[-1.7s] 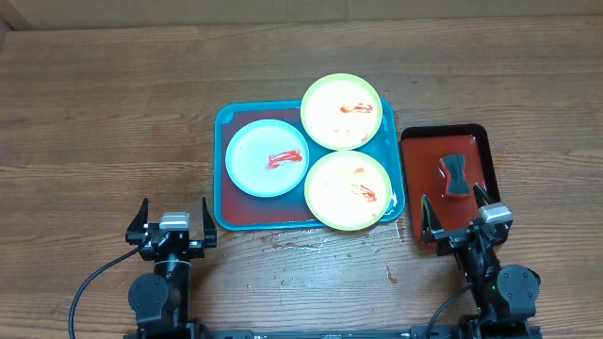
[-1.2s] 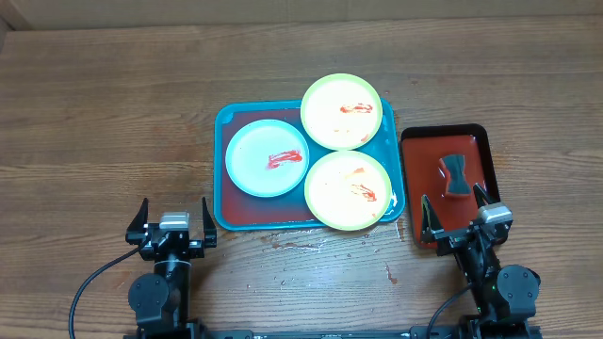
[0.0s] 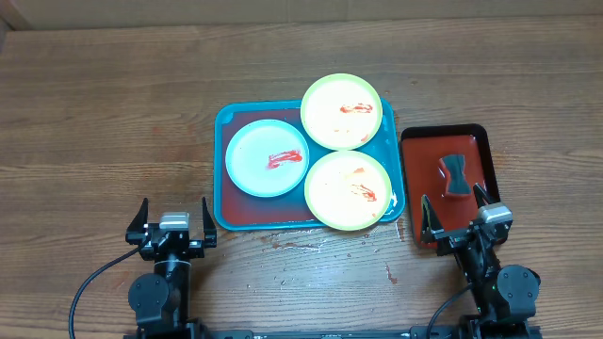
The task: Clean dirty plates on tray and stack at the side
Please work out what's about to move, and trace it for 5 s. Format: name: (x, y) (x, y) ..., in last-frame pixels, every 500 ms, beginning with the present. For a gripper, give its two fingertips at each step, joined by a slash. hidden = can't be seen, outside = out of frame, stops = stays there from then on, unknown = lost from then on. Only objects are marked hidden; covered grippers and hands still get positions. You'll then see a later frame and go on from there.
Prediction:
robot's left gripper: (148, 200)/(202, 199) (148, 200)/(202, 199) (148, 200)/(202, 199) (148, 200)/(202, 199) (148, 200)/(202, 199) (148, 199)/(202, 198) (140, 187)/(197, 187) (146, 129)/(201, 134) (170, 104)/(218, 106) (197, 112)/(244, 114) (211, 141)/(235, 134)
robot's right gripper: (424, 196)/(472, 186) (424, 196)/(472, 186) (424, 196)/(472, 186) (427, 195)/(474, 186) (428, 194)/(474, 187) (423, 195)/(465, 188) (434, 191)/(478, 185) (444, 171)/(493, 169) (444, 143)/(495, 153) (424, 131)/(470, 147) (421, 132)/(465, 149)

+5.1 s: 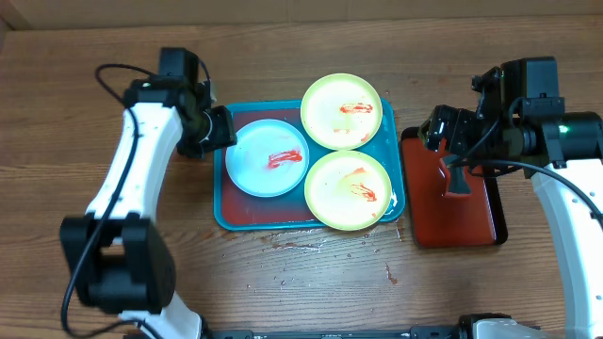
red and green sponge: (455, 175) (455, 175) (455, 175) (455, 175) (455, 175) (455, 175) (456, 182) (420, 153) (363, 117) (303, 128) (293, 149)
robot's left gripper: (215, 147)/(236, 141) (224, 163)/(236, 161) (231, 159)/(232, 159) stops
robot's right gripper: (421, 132)/(465, 149) (421, 132)/(465, 148) (422, 131)/(464, 147) (435, 155)/(473, 171) (455, 165)/(484, 175) (450, 178)/(464, 183) (458, 185)/(458, 185) (449, 155)/(449, 155) (355, 117)/(355, 117) (300, 137)/(300, 137) (298, 150)/(298, 150)

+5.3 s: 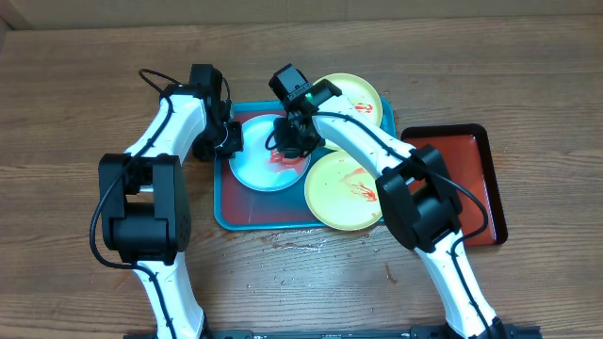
light blue plate: (269, 153) (270, 153) (271, 152) (271, 151) (272, 150) (274, 149) (274, 148) (272, 149) (266, 142) (252, 123) (246, 108)
red and green sponge: (292, 147) (293, 152) (291, 152) (283, 138) (280, 156) (281, 143) (273, 141) (284, 148) (336, 113) (423, 71) (450, 61)
robot's left gripper: (232, 156)/(232, 156) (232, 156)/(232, 156) (233, 156)/(233, 156) (234, 156)/(234, 156) (234, 156)/(234, 156) (235, 155)/(235, 155) (235, 155)/(235, 155) (235, 155)/(235, 155) (222, 139)/(222, 139) (200, 116)/(200, 116) (218, 108)/(218, 108)
robot's right gripper: (289, 147)/(289, 147) (272, 168)/(272, 168) (308, 146)/(308, 146) (277, 143)/(277, 143) (278, 174)/(278, 174) (299, 139)/(299, 139) (266, 143)/(266, 143) (289, 165)/(289, 165) (323, 99)/(323, 99) (436, 68)/(436, 68) (454, 67)/(454, 67)

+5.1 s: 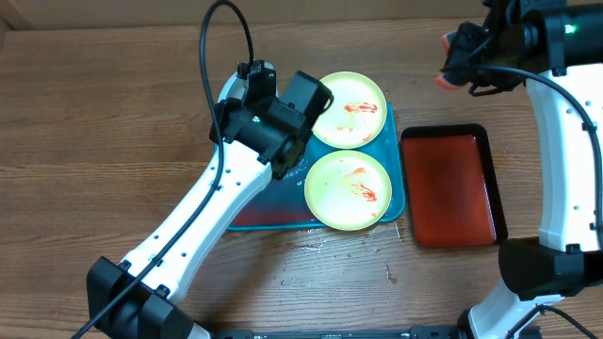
light blue plate: (245, 105) (238, 95) (242, 103) (249, 139) (196, 144) (169, 159) (158, 163) (153, 165) stops
red and green sponge: (452, 61) (456, 63) (456, 65) (457, 67) (455, 76) (454, 99) (454, 110) stops
robot's left gripper: (215, 109)/(215, 109) (212, 100)/(212, 100) (217, 104)/(218, 104) (213, 130)/(213, 130) (127, 157)/(127, 157) (136, 182)/(136, 182) (117, 182)/(117, 182) (120, 207)/(134, 193) (115, 167)/(145, 146) (250, 160)/(276, 152) (305, 191)/(324, 189)
robot's right gripper: (457, 67)/(457, 67) (461, 69)/(461, 69) (461, 71)/(461, 71) (461, 73)/(461, 73) (461, 74)/(461, 74) (455, 111)/(455, 111) stops

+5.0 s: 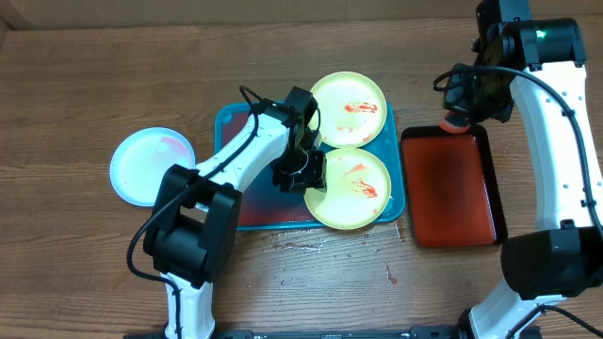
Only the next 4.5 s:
yellow-green plate: (348, 188) (335, 188) (329, 188) (329, 188) (321, 183) (303, 171) (289, 161) stops
red and green sponge: (455, 110) (455, 110) (455, 110) (454, 109) (452, 108) (449, 108) (437, 108) (390, 112) (347, 120) (322, 143)
robot's left gripper: (305, 191)/(324, 189) (298, 194)/(313, 193) (290, 171)/(305, 172) (279, 184)/(295, 185) (288, 194)/(289, 194) (255, 154)/(256, 154) (232, 158)/(255, 164) (249, 166)/(258, 164) (255, 167)/(255, 167) (254, 174)/(254, 174)
robot's right gripper: (458, 112)/(458, 112) (458, 113)/(458, 113) (458, 112)/(458, 113) (456, 109)/(456, 109) (455, 110)/(456, 110) (453, 109)/(453, 109) (446, 108)/(446, 108) (411, 105)/(411, 106) (338, 124)/(338, 124) (310, 151)/(310, 151)

